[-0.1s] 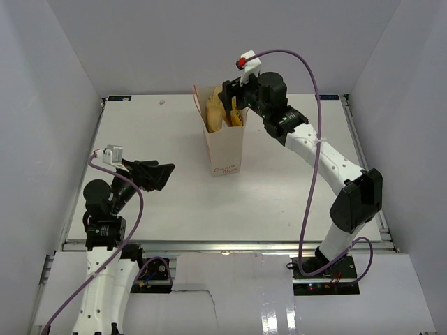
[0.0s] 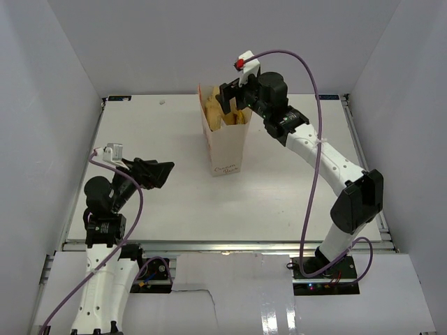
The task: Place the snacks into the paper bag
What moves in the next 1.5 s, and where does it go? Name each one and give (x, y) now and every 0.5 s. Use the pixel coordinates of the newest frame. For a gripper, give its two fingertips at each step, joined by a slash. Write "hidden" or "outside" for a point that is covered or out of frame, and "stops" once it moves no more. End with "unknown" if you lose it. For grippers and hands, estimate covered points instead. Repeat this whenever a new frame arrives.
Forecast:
robot's left gripper: (157, 160)/(172, 162) (152, 154)/(168, 151) (152, 156)/(169, 152) (153, 159)/(169, 155)
robot's right gripper: (217, 96)/(238, 83) (280, 102)/(304, 93) (312, 147)/(337, 144) (312, 148)/(338, 145)

